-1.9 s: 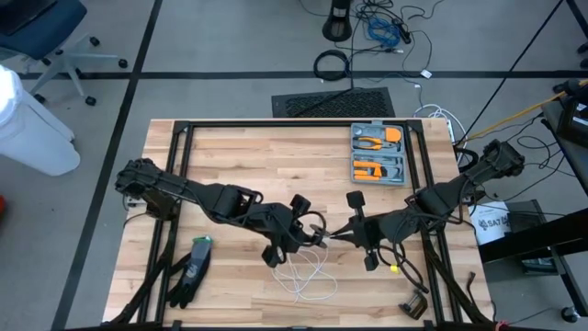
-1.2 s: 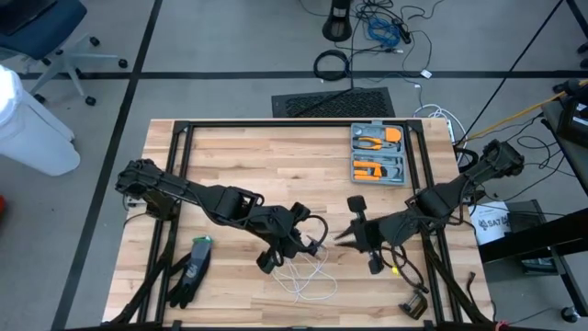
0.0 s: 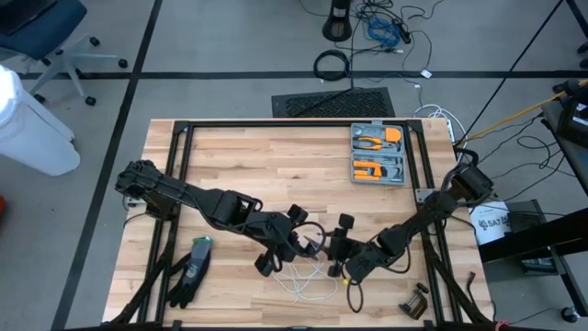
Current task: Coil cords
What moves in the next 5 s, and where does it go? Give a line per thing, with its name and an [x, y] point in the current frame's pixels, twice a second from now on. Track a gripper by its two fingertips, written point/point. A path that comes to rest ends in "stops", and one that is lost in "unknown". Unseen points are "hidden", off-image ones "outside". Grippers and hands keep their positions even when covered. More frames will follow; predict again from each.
dark spool: [311, 247] [311, 246] [312, 244] [314, 247] [318, 256] [321, 262] [322, 262] [325, 272] [326, 268] [319, 250] [314, 240]
robot's left gripper: [303, 250]/[303, 250] [303, 250]/[303, 250] [301, 244]/[301, 244] [301, 256]/[301, 256] [302, 265]/[302, 265] [311, 264]/[311, 264] [319, 263]/[319, 263] [318, 273]/[318, 273] [318, 272]/[318, 272] [308, 249]/[308, 249] [302, 241]/[302, 241]
robot's right gripper: [315, 243]/[317, 235] [316, 235]/[316, 234] [323, 246]/[323, 246] [324, 243]/[324, 243] [318, 240]/[318, 240] [311, 247]/[311, 247] [310, 244]/[310, 244] [309, 247]/[309, 247] [314, 246]/[314, 246] [330, 246]/[330, 246] [334, 251]/[334, 250]

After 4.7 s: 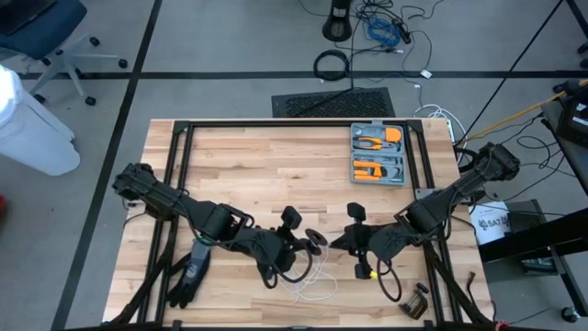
dark spool: [314, 242] [313, 239] [312, 237] [311, 234] [311, 235] [309, 239] [300, 241] [296, 251] [298, 262] [305, 272] [311, 287]
robot's left gripper: [305, 244]/[305, 244] [301, 239]/[301, 239] [299, 238]/[299, 238] [303, 239]/[303, 239] [304, 239]/[304, 239] [302, 242]/[302, 242] [291, 246]/[291, 246] [288, 255]/[288, 255] [289, 264]/[289, 264] [297, 272]/[297, 272] [299, 286]/[299, 286]
robot's right gripper: [330, 247]/[330, 247] [336, 251]/[336, 247] [321, 249]/[322, 241] [299, 248]/[301, 239] [278, 253]/[280, 243] [279, 246]/[279, 245] [304, 262]/[304, 262] [334, 272]/[334, 272] [336, 271]/[336, 271] [327, 263]/[327, 263] [314, 254]/[314, 254]

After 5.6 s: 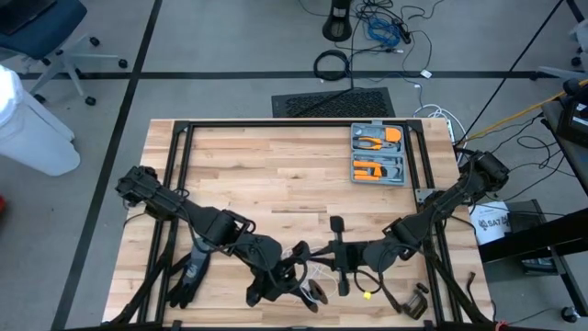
dark spool: [313, 296] [308, 273] [302, 250] [304, 258] [307, 266] [315, 276] [322, 280] [321, 282] [320, 285] stops
robot's left gripper: [302, 295]/[302, 295] [299, 282]/[299, 282] [293, 254]/[293, 254] [293, 262]/[293, 262] [293, 269]/[293, 269] [303, 279]/[303, 279] [309, 280]/[309, 280] [310, 282]/[310, 282] [308, 282]/[308, 282] [303, 286]/[303, 286] [304, 284]/[304, 284]
robot's right gripper: [306, 257]/[306, 257] [314, 257]/[314, 257] [322, 270]/[322, 270] [322, 261]/[322, 261] [321, 255]/[321, 255] [318, 264]/[318, 264] [307, 262]/[307, 262] [307, 262]/[306, 257] [310, 251]/[309, 244] [331, 239]/[330, 232] [328, 258]/[327, 250]

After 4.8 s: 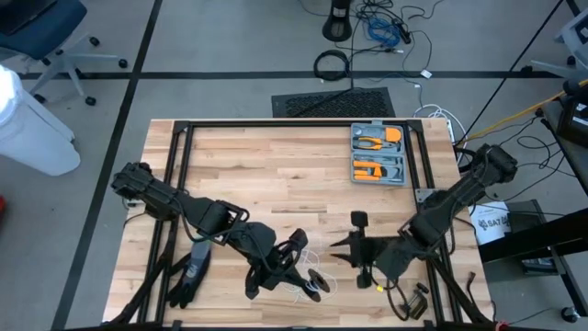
dark spool: [315, 285] [316, 284] [316, 283] [317, 276] [318, 261] [319, 251] [325, 258] [325, 251] [319, 248] [317, 263] [318, 280]
robot's left gripper: [303, 285]/[303, 285] [304, 283]/[304, 283] [305, 283]/[305, 283] [308, 274]/[308, 274] [307, 266]/[307, 266] [307, 251]/[307, 251] [314, 266]/[314, 266] [319, 258]/[319, 258] [307, 246]/[307, 246] [306, 266]/[306, 266] [308, 279]/[308, 279]
robot's right gripper: [330, 252]/[330, 245] [327, 250]/[329, 238] [319, 251]/[319, 243] [320, 259]/[320, 258] [340, 281]/[340, 281] [351, 284]/[351, 284] [350, 276]/[350, 276] [356, 289]/[356, 289] [361, 300]/[361, 300] [349, 282]/[349, 282] [329, 252]/[329, 252]

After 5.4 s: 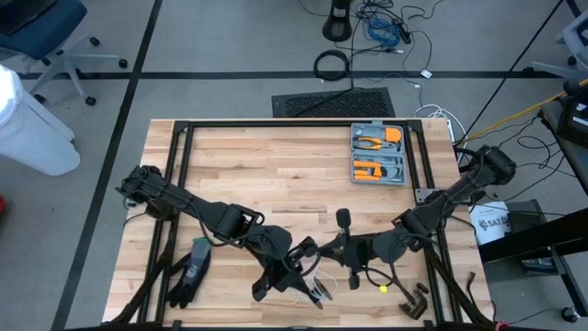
dark spool: [318, 293] [315, 280] [311, 266] [309, 255] [308, 255] [307, 254] [306, 254] [306, 253] [306, 256] [306, 262] [307, 269]
robot's left gripper: [307, 291]/[307, 291] [306, 288]/[306, 288] [302, 259]/[302, 259] [297, 257]/[297, 257] [297, 256]/[297, 256] [297, 257]/[297, 257] [297, 256]/[297, 256] [298, 253]/[298, 253] [298, 253]/[298, 253] [294, 256]/[294, 256] [293, 252]/[293, 252]
robot's right gripper: [314, 252]/[314, 252] [320, 259]/[320, 259] [324, 266]/[323, 265] [330, 264]/[330, 259] [315, 259]/[315, 252] [305, 246]/[308, 237] [304, 240]/[307, 233] [300, 237]/[304, 229] [301, 235]/[301, 234] [306, 248]/[306, 248] [312, 259]/[312, 259]

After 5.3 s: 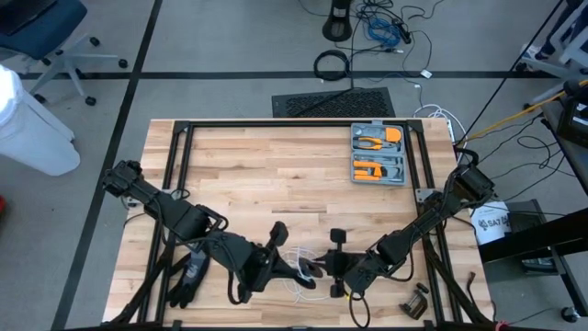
white cord: [302, 273] [304, 275] [309, 280] [314, 285] [314, 293] [307, 289] [302, 284] [306, 279] stops
dark spool: [307, 273] [309, 274] [301, 266] [295, 262] [295, 280] [295, 305] [288, 325] [291, 310] [300, 299] [310, 288] [315, 281]
robot's left gripper: [297, 274]/[297, 274] [298, 275]/[298, 275] [292, 260]/[292, 260] [283, 264]/[283, 264] [286, 277]/[286, 277] [286, 304]/[286, 304] [279, 328]/[279, 328] [281, 306]/[281, 306] [289, 277]/[289, 277] [297, 280]/[297, 280] [302, 281]/[302, 281]
robot's right gripper: [312, 262]/[312, 262] [322, 283]/[322, 283] [338, 304]/[338, 304] [344, 317]/[344, 317] [338, 317]/[338, 317] [316, 286]/[316, 286] [311, 265]/[311, 265] [328, 261]/[328, 260] [326, 274]/[327, 265] [309, 274]/[311, 264] [299, 270]/[300, 261]

